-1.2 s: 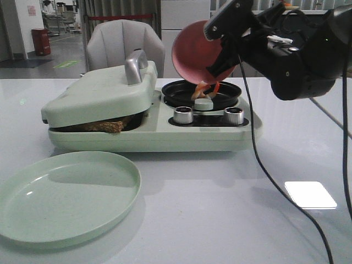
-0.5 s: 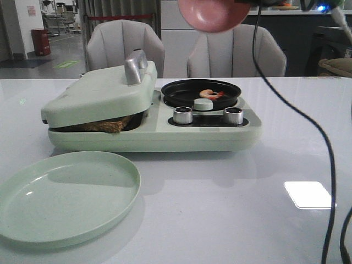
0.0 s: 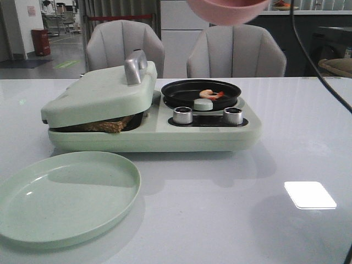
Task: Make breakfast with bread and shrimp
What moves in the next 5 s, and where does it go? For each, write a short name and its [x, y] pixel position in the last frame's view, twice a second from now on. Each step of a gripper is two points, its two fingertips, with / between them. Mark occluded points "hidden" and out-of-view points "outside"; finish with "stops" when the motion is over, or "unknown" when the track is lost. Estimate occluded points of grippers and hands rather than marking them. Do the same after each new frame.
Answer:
pink bowl: [228, 3] [297, 83] [324, 137] [322, 151] stops
robot's right gripper: outside [346, 80]/outside outside outside outside outside outside outside outside stops

